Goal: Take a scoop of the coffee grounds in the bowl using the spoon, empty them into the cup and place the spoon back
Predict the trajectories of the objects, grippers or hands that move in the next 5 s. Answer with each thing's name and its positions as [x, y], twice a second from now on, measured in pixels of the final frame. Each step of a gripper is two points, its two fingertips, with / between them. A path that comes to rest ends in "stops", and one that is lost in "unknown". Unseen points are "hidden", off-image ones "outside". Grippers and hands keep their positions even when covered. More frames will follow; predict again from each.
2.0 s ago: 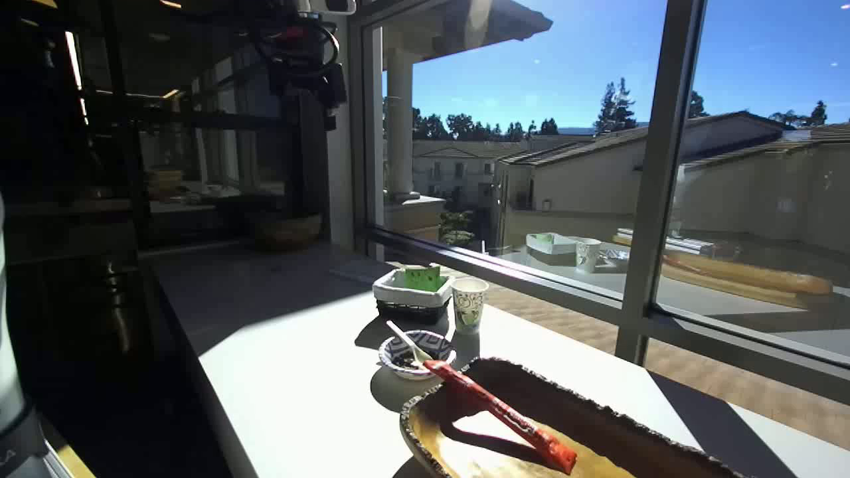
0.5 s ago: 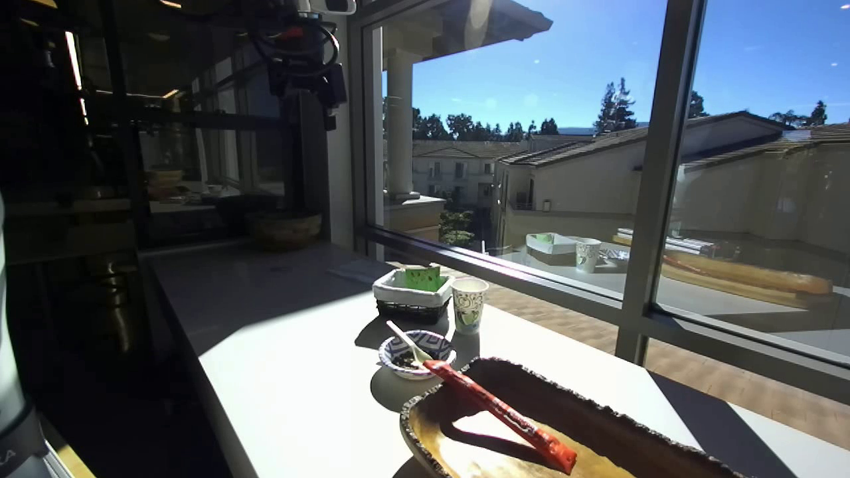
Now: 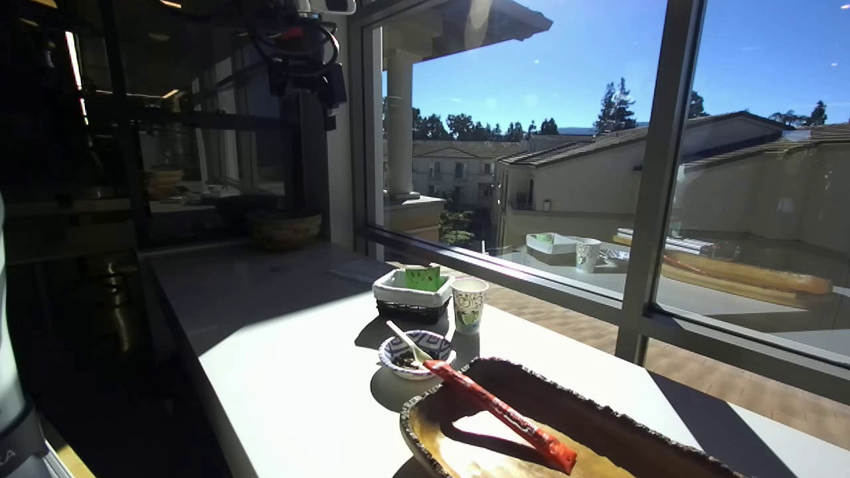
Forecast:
gripper: [332, 130]/[296, 124] [332, 130]/[296, 124] [331, 130]/[295, 123] [350, 146]/[304, 134] [384, 185]/[335, 178] [413, 220]/[369, 223] [415, 229]/[371, 232] [410, 232]/[368, 236] [405, 265]/[366, 270] [408, 293]/[371, 301] [418, 313]/[380, 323]

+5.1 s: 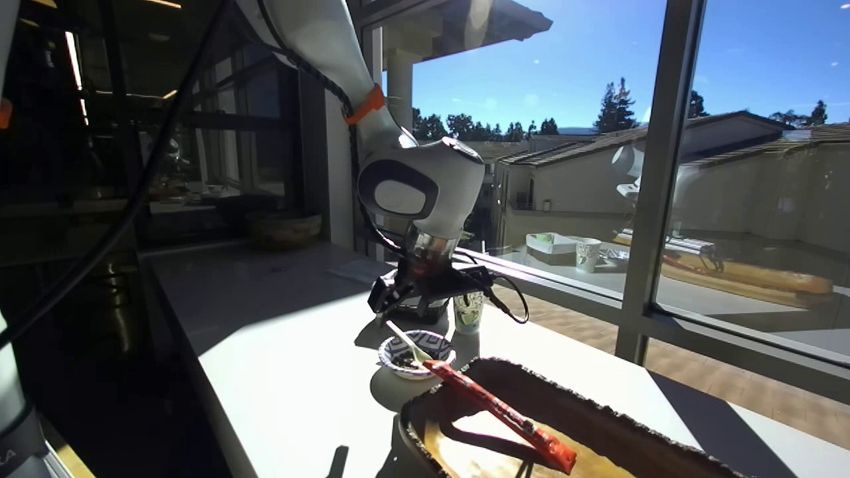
white plastic spoon: [412, 345] [412, 345] [412, 346] [412, 347] [411, 347] [410, 338] [412, 327] [413, 326] [417, 329] hidden hidden
gripper: [418, 315]/[381, 324] [410, 327]/[382, 335] [411, 335]/[390, 341] [414, 337]/[396, 342] [407, 346]/[402, 347] [401, 330]/[396, 331] [413, 312]/[407, 312] [414, 309]/[408, 309] [423, 310]/[417, 311] stops

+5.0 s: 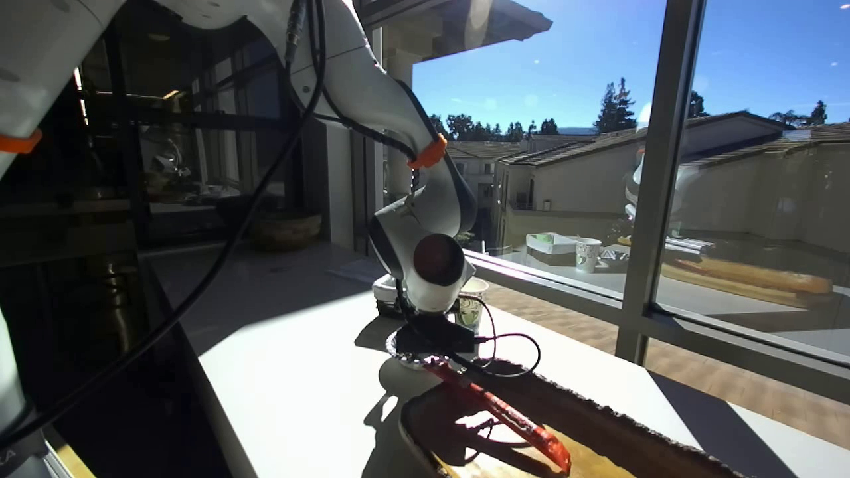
gripper: [427, 314]/[421, 314] [433, 320]/[427, 320] [427, 323]/[422, 323] [427, 313]/[422, 312] [436, 306]/[430, 305] [422, 305]/[416, 304] [421, 304]/[416, 303] [422, 304]/[417, 303] [424, 307]/[418, 306] [412, 311]/[407, 310] [408, 314]/[402, 313]

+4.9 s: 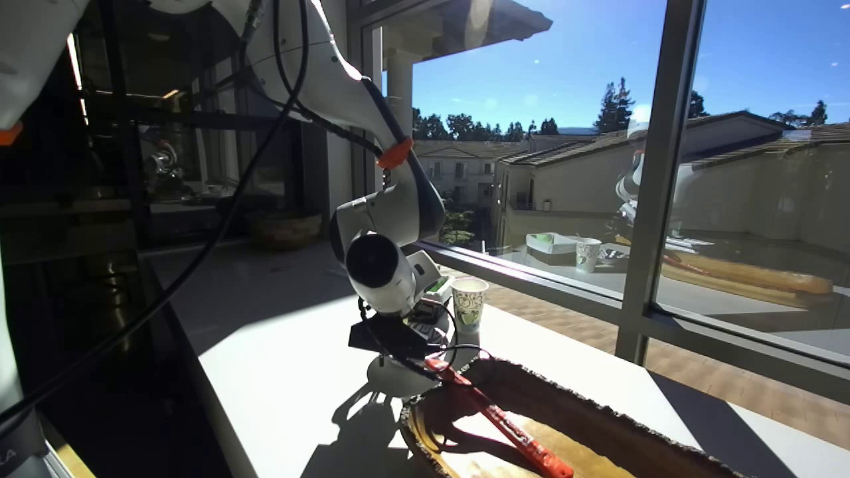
white plastic spoon: hidden hidden hidden [401, 351] [401, 349] [400, 349] [400, 345] [402, 338] [405, 326] [417, 298] [429, 269]
gripper: [408, 315]/[403, 314] [408, 318]/[403, 317] [411, 326]/[406, 325] [410, 330]/[405, 330] [409, 336]/[404, 335] [408, 343]/[402, 342] [405, 345]/[399, 343] [404, 341]/[398, 339] [412, 327]/[406, 326] [426, 305]/[420, 305] [431, 269]/[425, 268]

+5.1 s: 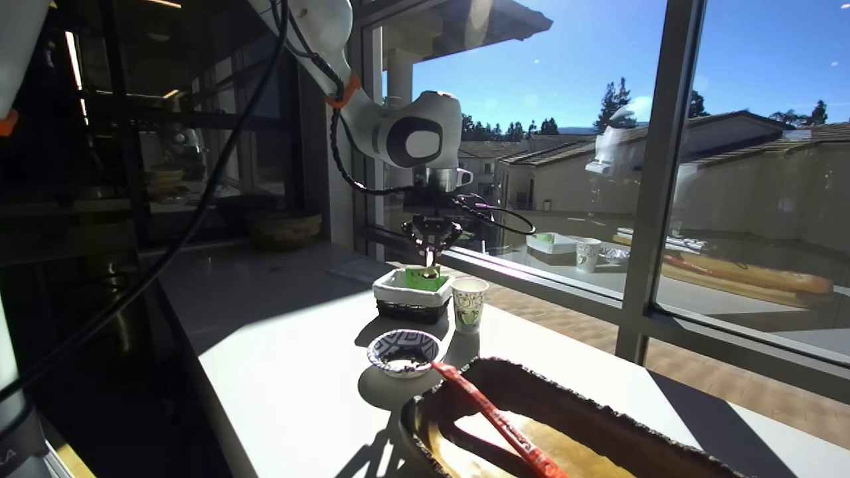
white plastic spoon: [430, 266] [447, 268] [453, 268] [455, 265] [457, 264] [459, 267] [459, 266] [464, 262] [464, 260] stops
gripper: [433, 265]/[428, 265] [453, 266]/[447, 265] [456, 269]/[451, 269] [455, 266]/[450, 266] [455, 260]/[450, 260] [458, 265]/[453, 266] [458, 262]/[453, 263] [463, 258]/[458, 258] [463, 253]/[459, 253] [467, 248]/[462, 247] [466, 245]/[462, 244]

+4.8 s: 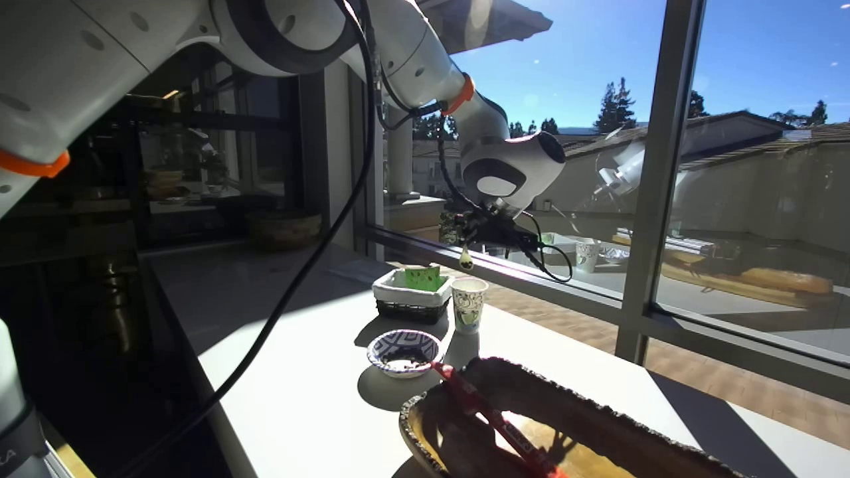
white plastic spoon: [465, 256] [465, 252] [465, 251] [463, 247] [462, 245] [462, 244] [457, 237] [462, 241] [459, 253] [447, 261] [433, 268]
gripper: [466, 246]/[462, 245] [465, 242]/[461, 241] [467, 241]/[462, 240] [463, 237]/[459, 236] [468, 236]/[463, 235] [465, 235]/[461, 233] [458, 225]/[454, 223] [469, 232]/[465, 230] [463, 245]/[458, 243] [450, 264]/[444, 262] [435, 269]/[430, 267]

